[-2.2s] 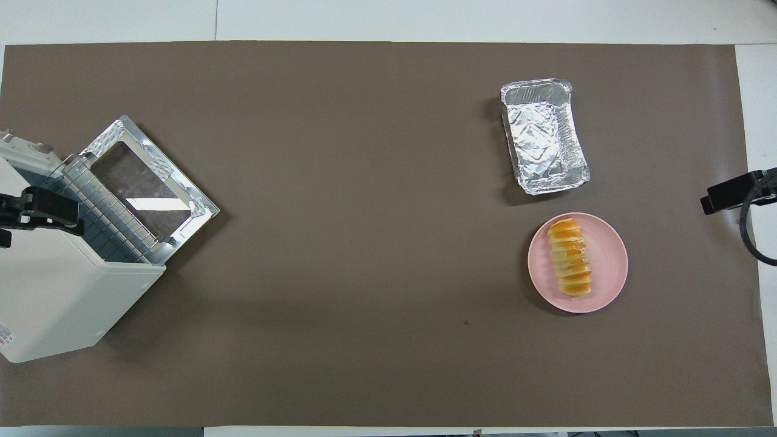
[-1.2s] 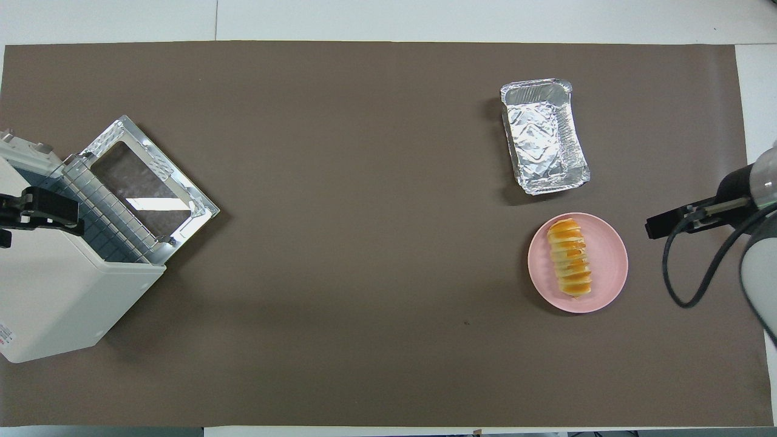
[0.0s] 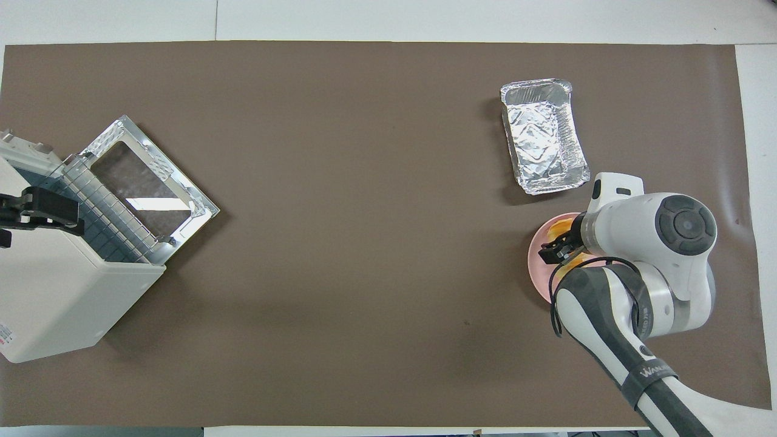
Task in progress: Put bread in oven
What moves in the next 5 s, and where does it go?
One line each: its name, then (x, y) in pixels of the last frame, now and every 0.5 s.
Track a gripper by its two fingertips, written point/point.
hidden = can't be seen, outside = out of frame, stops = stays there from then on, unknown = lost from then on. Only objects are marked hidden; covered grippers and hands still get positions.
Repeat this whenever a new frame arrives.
ridged golden bread roll: (569, 257) (569, 257) (571, 256) (572, 255) (588, 206) (565, 151) (542, 129) (537, 127) stops
robot's right gripper: (580, 221)/(546, 247) (586, 225)/(552, 249) (572, 236)/(561, 242) (573, 236)/(568, 239) (591, 185)/(586, 188) (571, 124)/(565, 126) (546, 116)/(541, 118) (546, 111)/(533, 115) (574, 106)/(533, 120) (593, 106)/(553, 119) (590, 120)/(562, 131)

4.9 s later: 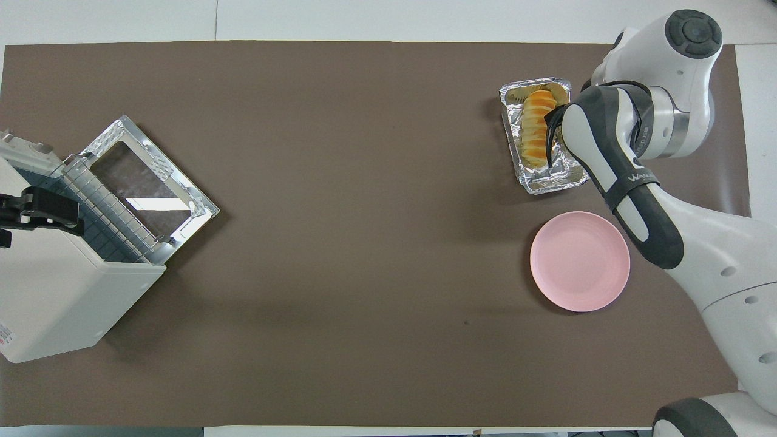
ridged golden bread roll: (535, 127) (539, 127) (539, 127) (504, 138) (416, 153) (361, 177) (349, 200) (348, 204) (348, 204) (348, 204) hidden
aluminium foil tray: (544, 136) (545, 135) (544, 136) (504, 146) (412, 161) (355, 187) (343, 210) stops
robot's left gripper: (76, 227)/(6, 239) (76, 227)/(6, 239) (76, 227)/(6, 239) (76, 227)/(6, 239) (76, 227)/(6, 239) (76, 227)/(6, 239) (81, 227)/(11, 238) (81, 218)/(11, 229) (182, 154)/(117, 156) (380, 166)/(326, 167) (398, 192)/(356, 194)
robot's right gripper: (592, 117)/(558, 131) (569, 128)/(567, 129) (571, 129)/(571, 130) (521, 129)/(521, 130) (414, 166)/(413, 166) (392, 179)/(391, 179) (376, 204)/(373, 204) (398, 204)/(362, 201) (495, 151)/(447, 146) (624, 135)/(574, 142) (724, 177)/(664, 190)

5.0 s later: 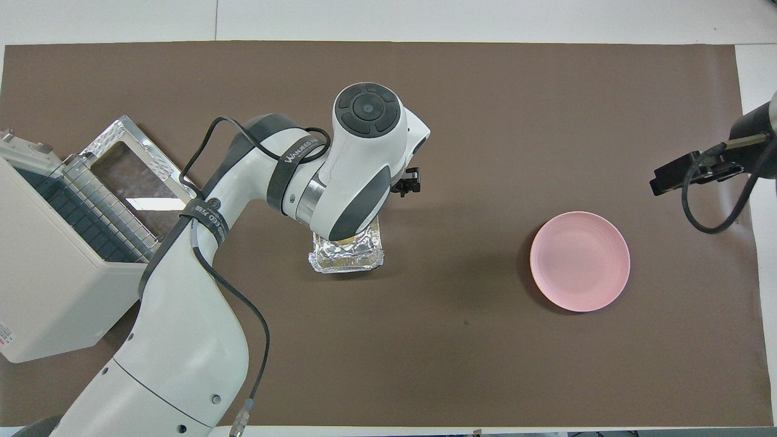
ridged golden bread roll: hidden hidden (348, 204) (345, 201) hidden hidden (227, 180) (133, 185) (92, 197) (79, 205) (78, 208)
aluminium foil tray: (344, 214) (344, 214) (344, 214) (346, 214) (339, 210) (299, 194) (218, 186) (128, 195) (89, 200) (78, 203) (75, 205)
robot's left gripper: (399, 191)/(356, 192) (384, 210)/(368, 211) (382, 219)/(369, 220) (380, 224)/(375, 224) (375, 222)/(374, 222) (323, 187)/(322, 187) (189, 149)/(189, 149) (143, 169)/(142, 169) (119, 189)/(118, 190) (105, 205)/(104, 205) (102, 200)/(94, 204)
robot's right gripper: (719, 176)/(660, 188) (760, 186)/(696, 198) (772, 198)/(706, 209) stops

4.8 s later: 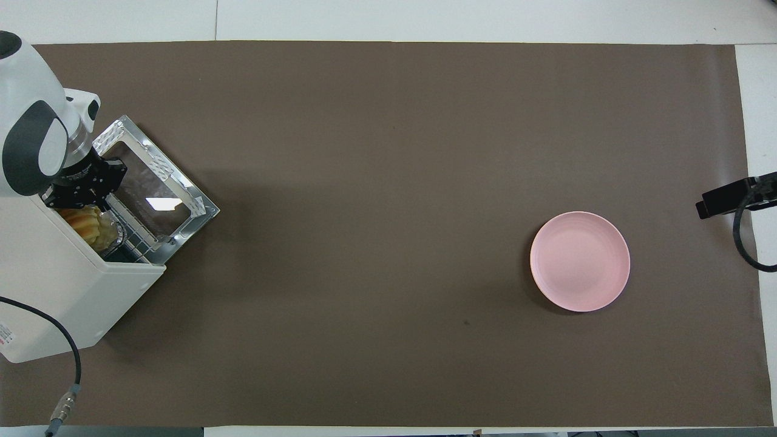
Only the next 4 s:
robot's left gripper: (103, 205)/(102, 205) (115, 185)/(80, 202) (92, 147)/(31, 168) (58, 220)/outside (53, 235)/outside (62, 226)/outside (72, 208)/outside (82, 212)/(12, 212) (91, 214)/(24, 215)

